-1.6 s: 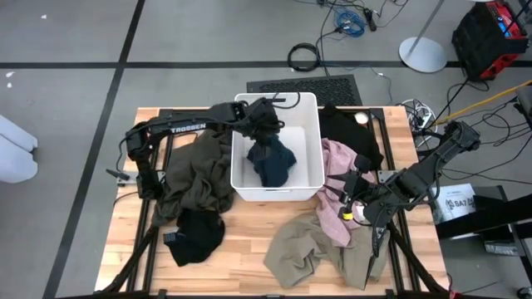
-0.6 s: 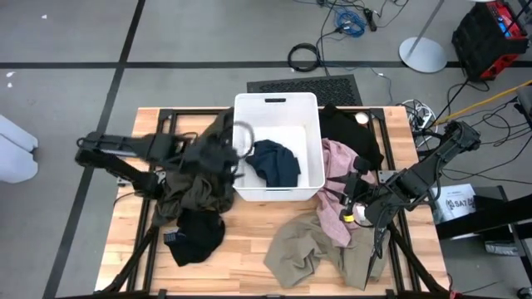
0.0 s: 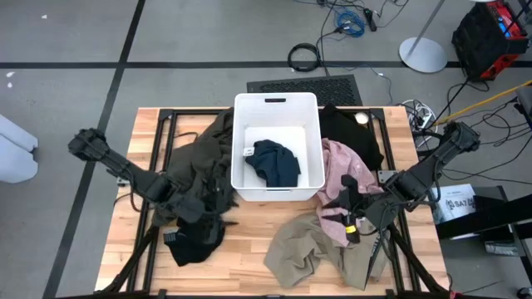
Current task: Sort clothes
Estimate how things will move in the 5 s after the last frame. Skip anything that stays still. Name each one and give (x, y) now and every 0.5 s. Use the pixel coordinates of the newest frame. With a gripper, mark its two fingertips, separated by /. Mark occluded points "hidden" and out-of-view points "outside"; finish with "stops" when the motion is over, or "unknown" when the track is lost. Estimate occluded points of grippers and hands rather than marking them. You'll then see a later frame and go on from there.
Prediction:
pink shirt: (343, 188) (343, 188) (343, 188) (343, 188) (345, 190) (343, 192) (341, 195) (335, 201) (320, 214) (310, 214) (308, 214)
robot's left gripper: (240, 207)/(239, 224) (232, 221)/(231, 237) (233, 215)/(233, 231) (239, 210)/(239, 228) (245, 190)/(248, 206) (246, 193)/(248, 209) (246, 198)/(248, 215) (246, 212)/(243, 231) (245, 221)/(240, 241) (253, 217)/(251, 235) (269, 223)/(268, 239)
robot's right gripper: (322, 218)/(322, 210) (308, 239)/(307, 232) (318, 231)/(319, 224) (333, 200)/(337, 194) (335, 184)/(346, 174) (337, 180)/(347, 171) (334, 183)/(334, 183) (325, 222)/(325, 221) (307, 240)/(307, 240) (284, 230)/(284, 230) (283, 229)/(283, 229)

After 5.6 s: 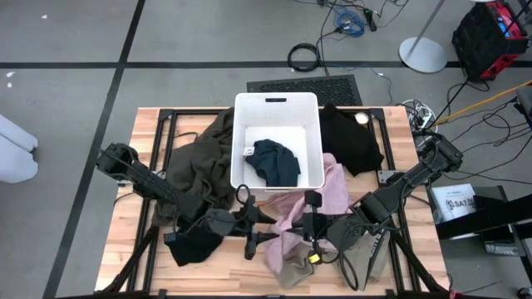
navy blue garment: (274, 163) (274, 163) (274, 163) (274, 163) (274, 163) (274, 163) (274, 163) (274, 163) (274, 166) (275, 171) (276, 174)
pink shirt: (308, 214) (308, 214) (296, 216) (291, 217) (291, 217) (291, 217) (291, 217) (290, 218) (285, 225) (279, 235) (274, 243)
robot's left gripper: (278, 222)/(279, 235) (279, 238)/(279, 238) (246, 239)/(246, 239) (217, 226)/(217, 226) (219, 225)/(219, 226) (220, 225)/(220, 225) (220, 225)/(220, 225) (220, 225)/(220, 225) (229, 238)/(229, 239) (215, 226)/(215, 226) (214, 212)/(215, 220)
robot's right gripper: (284, 228)/(284, 228) (285, 230)/(285, 228) (296, 252)/(294, 236) (315, 232)/(317, 218) (333, 209)/(340, 197) (336, 236)/(340, 223) (344, 237)/(349, 224) (338, 238)/(339, 237) (322, 247)/(322, 247) (318, 235)/(318, 235) (314, 222)/(314, 222)

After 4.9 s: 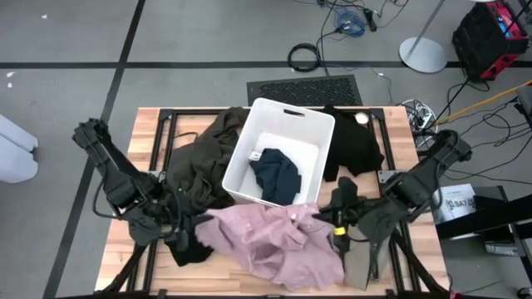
navy blue garment: (276, 175) (276, 168) (275, 160) stops
white plastic basket: (279, 156) (279, 150) (279, 143) (279, 142) (277, 143) stops
robot's left gripper: (214, 213)/(214, 218) (215, 213)/(216, 224) (216, 212)/(216, 223) (221, 216)/(221, 227) (261, 233)/(265, 243) (267, 224)/(271, 233) (274, 232)/(274, 233) (260, 246)/(260, 247) (243, 244)/(243, 244) (243, 230)/(243, 231) (242, 222)/(242, 223)
robot's right gripper: (314, 217)/(314, 217) (298, 237)/(298, 237) (307, 200)/(307, 200) (296, 202)/(296, 202) (290, 200)/(290, 200) (290, 201)/(290, 201) (289, 201)/(289, 201) (285, 228)/(285, 219) (291, 239)/(290, 226) (291, 224)/(291, 210) (296, 247)/(294, 232)

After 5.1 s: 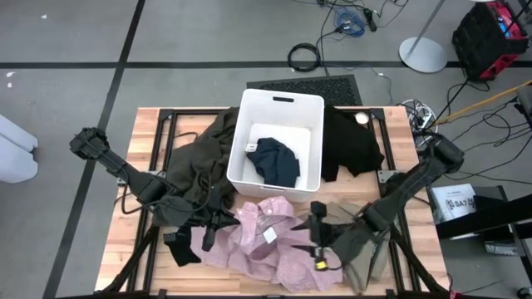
robot's left gripper: (242, 220)/(242, 221) (242, 218)/(242, 219) (242, 218)/(242, 218) (242, 219)/(242, 220) (235, 216)/(235, 228) (229, 245)/(227, 259) (240, 273)/(237, 283) (239, 260)/(236, 269) (242, 262)/(239, 271) (247, 251)/(246, 259) (245, 263)/(245, 263)
robot's right gripper: (291, 246)/(291, 231) (281, 240)/(284, 227) (280, 231)/(283, 222) (281, 222)/(281, 222) stops

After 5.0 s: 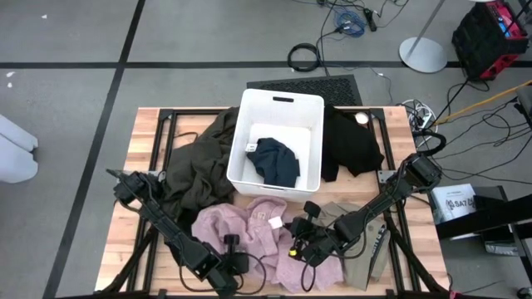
pink shirt: (268, 245) (268, 245) (268, 245) (268, 245) (267, 245) (267, 244) (267, 244) (268, 244) (271, 244) (294, 222) (303, 182)
robot's left gripper: (245, 263)/(245, 263) (238, 270)/(237, 273) (238, 250)/(234, 263) (238, 247)/(234, 259) (234, 256)/(234, 257) (233, 254)/(232, 256) (235, 255)/(235, 255) (221, 238)/(221, 239) (212, 234)/(212, 234) (200, 205)/(200, 206) (169, 139)/(169, 139)
robot's right gripper: (283, 225)/(283, 225) (284, 225)/(284, 225) (283, 225)/(283, 225) (283, 226)/(283, 226) (284, 225)/(284, 225) (284, 225)/(284, 225) (284, 225)/(284, 225) (290, 223)/(290, 223) (304, 221)/(304, 221) (413, 170)/(413, 170) (429, 111)/(429, 111)

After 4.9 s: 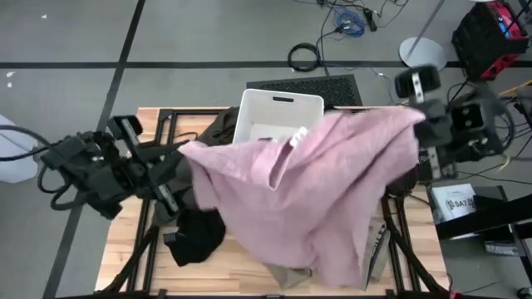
pink shirt: (308, 184) (287, 170) (275, 214) (268, 248) (267, 252) (269, 249) (271, 246) stops
robot's left gripper: (184, 144)/(185, 144) (105, 141)/(105, 142) (175, 240)/(175, 241) outside (238, 257)/(239, 258) (234, 228)/(234, 228) (221, 216)/(221, 216) (220, 215)/(220, 215) (228, 211)/(228, 211) (229, 215)/(229, 216) (229, 214)/(229, 216)
robot's right gripper: (418, 120)/(418, 120) (457, 108)/(457, 108) (349, 203)/(349, 203) (342, 294)/(342, 294) (332, 234)/(332, 234) (318, 212)/(318, 212) (303, 209)/(303, 209) (314, 202)/(314, 202) (311, 203)/(314, 198) (313, 215)/(320, 202) (310, 215)/(315, 200)

